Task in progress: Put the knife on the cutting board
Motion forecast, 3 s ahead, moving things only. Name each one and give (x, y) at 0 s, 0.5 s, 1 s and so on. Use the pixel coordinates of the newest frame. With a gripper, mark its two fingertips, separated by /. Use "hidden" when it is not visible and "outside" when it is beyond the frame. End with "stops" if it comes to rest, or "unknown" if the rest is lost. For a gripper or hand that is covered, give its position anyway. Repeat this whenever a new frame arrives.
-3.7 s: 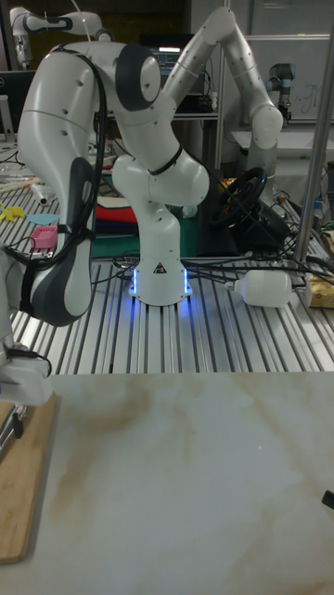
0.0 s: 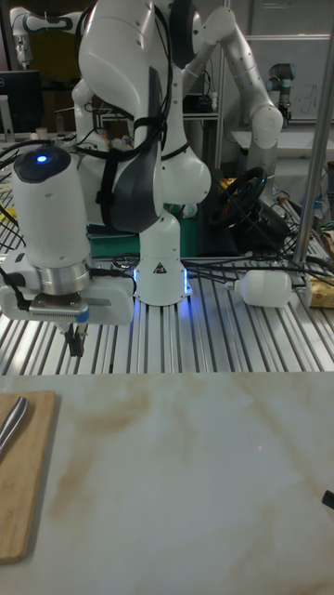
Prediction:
white robot gripper with black fingers: (74, 356)/(80, 356) (74, 357)/(80, 357) (92, 354)/(98, 354) (114, 346)/(120, 346) (122, 340)/(128, 340) (121, 334)/(127, 334) (121, 330)/(127, 330)

